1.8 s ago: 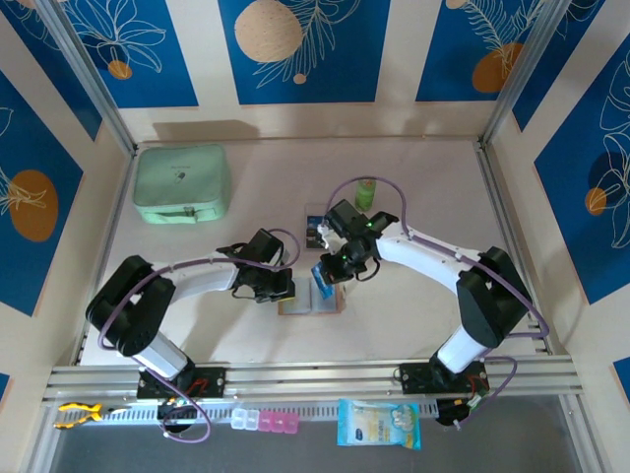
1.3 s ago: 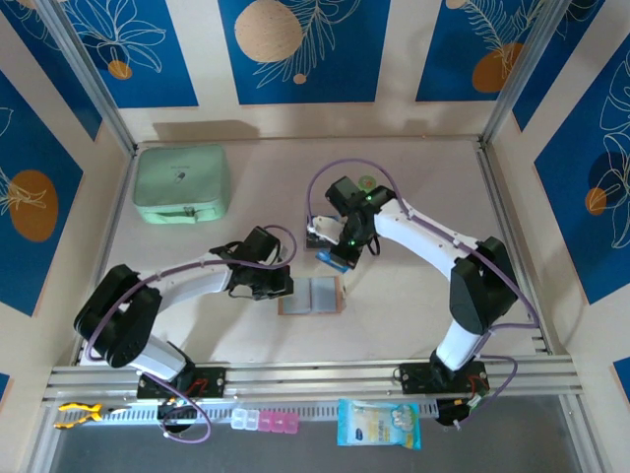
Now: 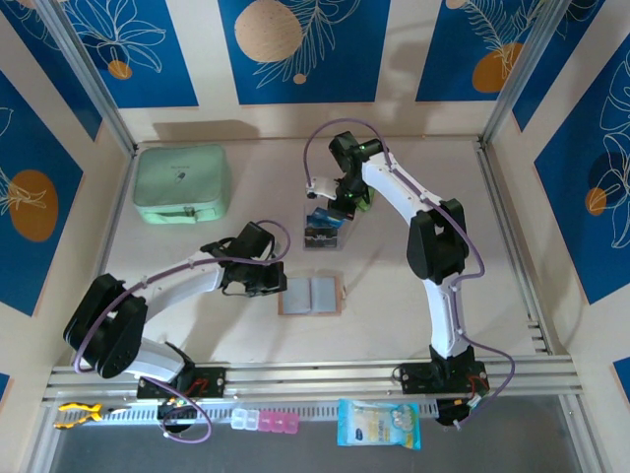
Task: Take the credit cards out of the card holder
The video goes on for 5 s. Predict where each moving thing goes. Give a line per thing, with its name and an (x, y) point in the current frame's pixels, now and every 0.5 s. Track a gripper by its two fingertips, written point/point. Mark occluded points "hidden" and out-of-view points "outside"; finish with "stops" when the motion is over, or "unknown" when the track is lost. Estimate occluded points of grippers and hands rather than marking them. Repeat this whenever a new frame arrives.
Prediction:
robot's right gripper: (334, 217)/(334, 216) (333, 211)/(333, 210) (332, 218)/(332, 214) (333, 212)/(335, 208) (307, 247)/(309, 245) (311, 275)/(311, 275) (297, 280)/(304, 281) (293, 288)/(302, 290) (297, 294)/(306, 295) (303, 294)/(312, 295) (305, 295)/(314, 296)

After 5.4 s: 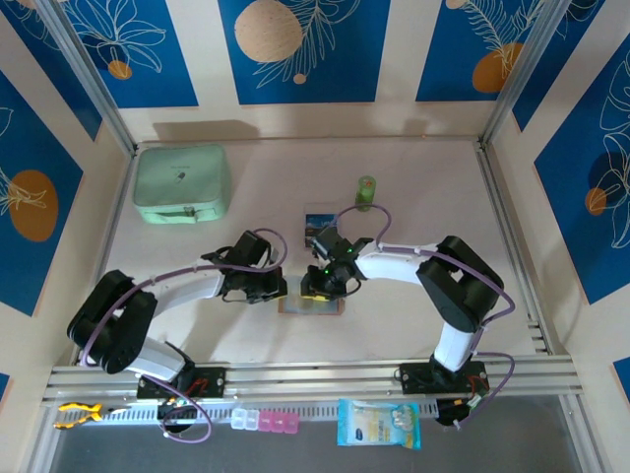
robot's left gripper: (285, 293)/(285, 293) (284, 286)/(286, 285) (282, 283)/(287, 282) (283, 291)/(290, 289) (288, 288)/(294, 286) (293, 285)/(299, 282) (310, 282)/(318, 280) (318, 291)/(327, 288) (320, 291)/(329, 288) (297, 278)/(306, 275) (283, 292)/(292, 289)
robot's right gripper: (307, 294)/(316, 296) (307, 294)/(316, 296) (303, 295)/(310, 297) (301, 294)/(308, 296) (300, 292)/(307, 295) (308, 285)/(316, 288) (332, 283)/(343, 286) (338, 291)/(349, 294) (340, 287)/(351, 291) (337, 300)/(346, 303) (338, 295)/(339, 295)

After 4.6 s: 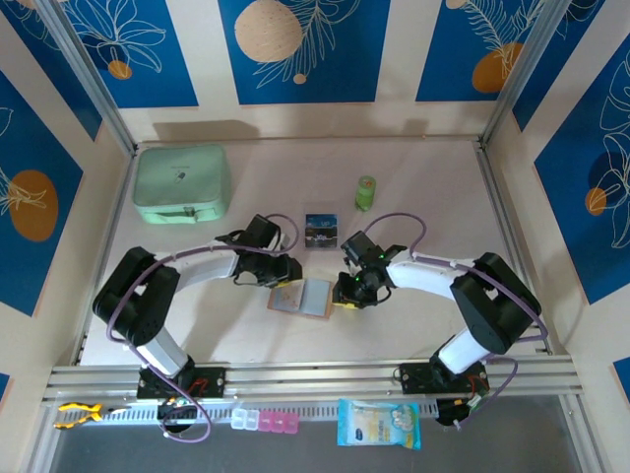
robot's left gripper: (291, 281)/(300, 278) (281, 293)/(291, 290) (277, 292)/(286, 289) (280, 295)/(282, 294) (279, 295)/(281, 295) (278, 293)/(279, 293) (277, 298)/(277, 298) (277, 298)/(277, 298) (277, 298)/(277, 298) (282, 298)/(282, 298) (282, 300)/(282, 300)
robot's right gripper: (338, 301)/(345, 303) (338, 294)/(339, 294) (339, 290)/(344, 290) (327, 275)/(333, 276) (303, 290)/(310, 291) (296, 292)/(303, 293) (294, 294)/(300, 295) (294, 295)/(301, 296) (296, 295)/(302, 295) stops

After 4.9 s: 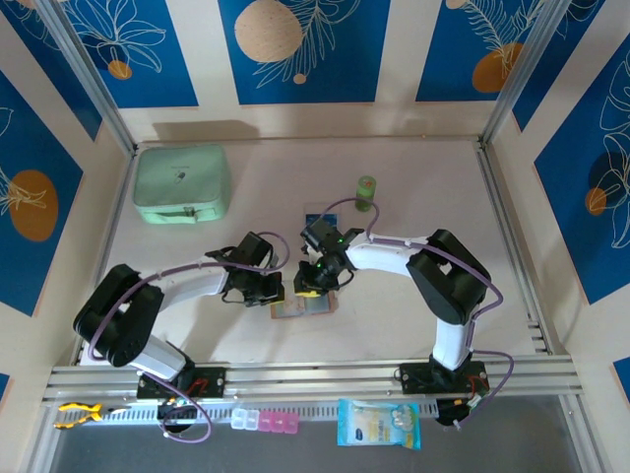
pale pink credit card: (290, 299) (290, 299) (291, 298) (292, 297) (295, 296) (304, 293) (312, 289) (320, 264) (328, 236) (327, 203) (328, 203)
robot's left gripper: (282, 300)/(282, 300) (282, 300)/(283, 299) (282, 299)/(283, 299) (283, 299)/(283, 299) (283, 299)/(283, 299) (283, 299)/(283, 299) (283, 299)/(283, 299) (281, 296)/(283, 296) (275, 290)/(278, 289) (269, 288)/(273, 287) (267, 287)/(270, 286)
robot's right gripper: (299, 292)/(306, 293) (301, 294)/(307, 295) (300, 294)/(308, 295) (302, 295)/(306, 296) (301, 293)/(302, 294) (312, 290)/(312, 291) (320, 286)/(320, 287) (328, 262)/(328, 262) (335, 231)/(335, 231) (332, 199)/(332, 199) (331, 203)/(331, 202)

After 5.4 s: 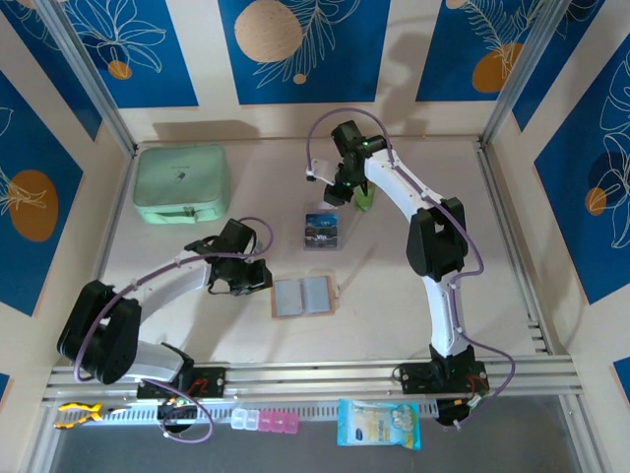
robot's left gripper: (266, 287)/(269, 286) (266, 287)/(269, 286) (271, 283)/(275, 282) (265, 292)/(268, 291) (265, 292)/(268, 290) (270, 290)/(272, 289) (273, 295)/(273, 295) stops
robot's right gripper: (330, 200)/(332, 194) (326, 186)/(330, 179) (325, 187)/(330, 183) (324, 197)/(328, 193) (324, 201)/(329, 197) (317, 193)/(322, 189) (307, 236)/(308, 235) (301, 275)/(301, 275) (291, 288)/(298, 289) (287, 293)/(294, 295) (293, 296)/(301, 297)

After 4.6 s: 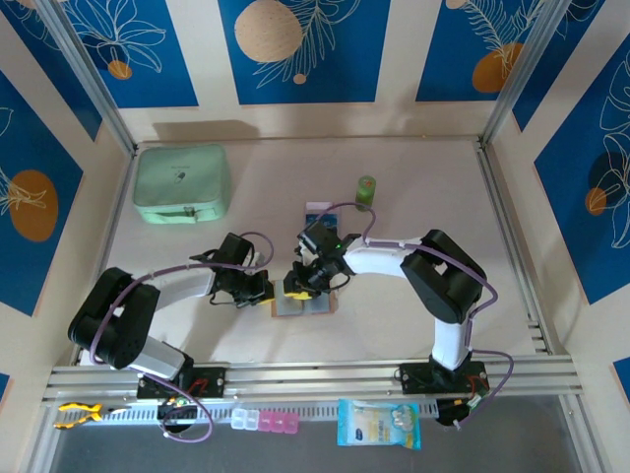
robot's left gripper: (273, 298)/(273, 298) (273, 298)/(273, 298) (271, 298)/(272, 298) (274, 300)/(274, 300) (273, 300)/(274, 300) (272, 298)/(272, 298) (282, 288)/(287, 286) (283, 293)/(290, 289) (281, 295)/(289, 290) (284, 295)/(289, 292) (295, 288)/(302, 284)
robot's right gripper: (287, 294)/(295, 296) (293, 296)/(302, 297) (294, 294)/(303, 295) (284, 297)/(293, 298) (290, 297)/(299, 298) (293, 296)/(301, 298) (294, 294)/(301, 297) (294, 294)/(300, 297) (294, 294)/(301, 297) (295, 294)/(301, 297) (305, 282)/(312, 285)

